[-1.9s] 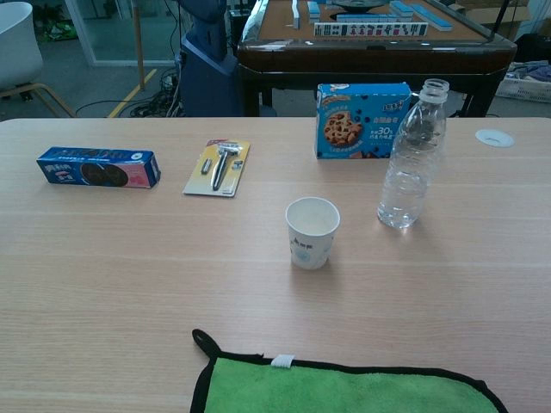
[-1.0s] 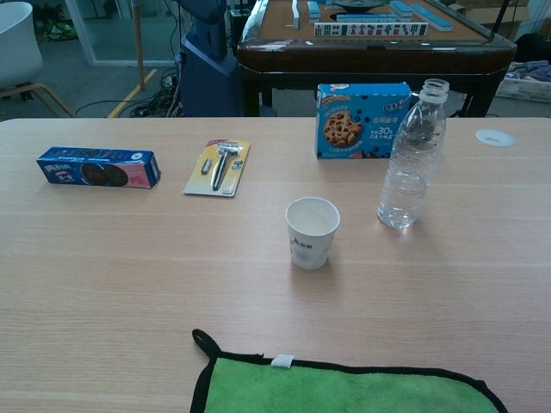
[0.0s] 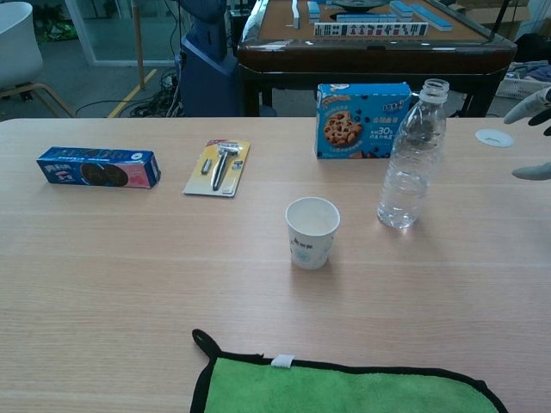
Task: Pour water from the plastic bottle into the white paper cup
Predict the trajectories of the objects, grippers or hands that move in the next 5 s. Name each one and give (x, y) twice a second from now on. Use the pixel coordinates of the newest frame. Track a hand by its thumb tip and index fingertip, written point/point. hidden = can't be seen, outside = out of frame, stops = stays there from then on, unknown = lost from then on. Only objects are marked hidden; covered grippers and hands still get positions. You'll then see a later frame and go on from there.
clear plastic bottle: (413, 158) (413, 158) (413, 158) (413, 158) (412, 158) (407, 153) (400, 150) (396, 150) (396, 154) (393, 153) (388, 152)
five-fingered robot hand: (513, 173)/(505, 121) (469, 181)/(461, 134) (440, 190)/(432, 146) (421, 197)/(413, 152) (404, 199)/(398, 155) (397, 191)/(394, 153) (393, 187)/(388, 148) (396, 187)/(385, 146) (403, 190)/(385, 144) (403, 185)/(379, 137) (402, 181)/(371, 132)

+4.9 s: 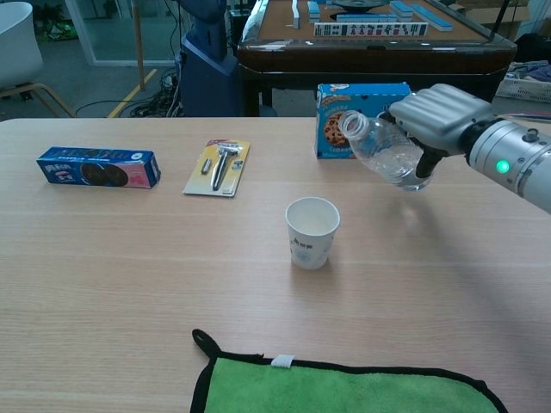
clear plastic bottle: (388, 151) (385, 154) (378, 154) (376, 153) (376, 152) (377, 153) (379, 154) (378, 155) (373, 158) stops
five-fingered robot hand: (402, 182)/(373, 132) (403, 179)/(365, 133) (400, 175)/(357, 132) (403, 171)/(356, 129) (409, 165)/(358, 126) (412, 161)/(358, 125) (416, 157)/(359, 124) (417, 153)/(359, 124) (412, 152)/(354, 126) (411, 153)/(353, 127) (413, 161)/(358, 128)

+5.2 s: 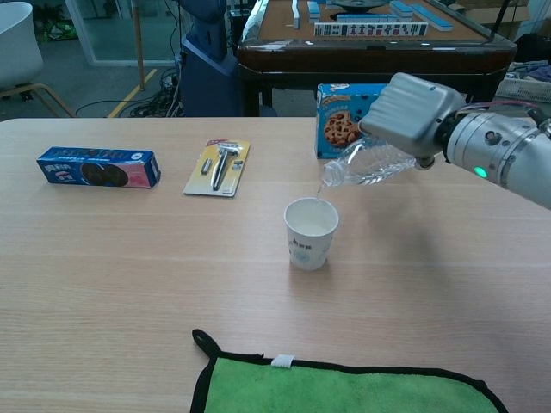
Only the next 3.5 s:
clear plastic bottle: (375, 158) (381, 159) (410, 137) (442, 146) (441, 162) (441, 167) stops
five-fingered robot hand: (414, 164)/(361, 129) (400, 186)/(364, 139) (408, 178)/(396, 135) (430, 187)/(428, 144) (429, 201)/(428, 157) (438, 203)/(441, 156) (505, 176)/(500, 126) outside

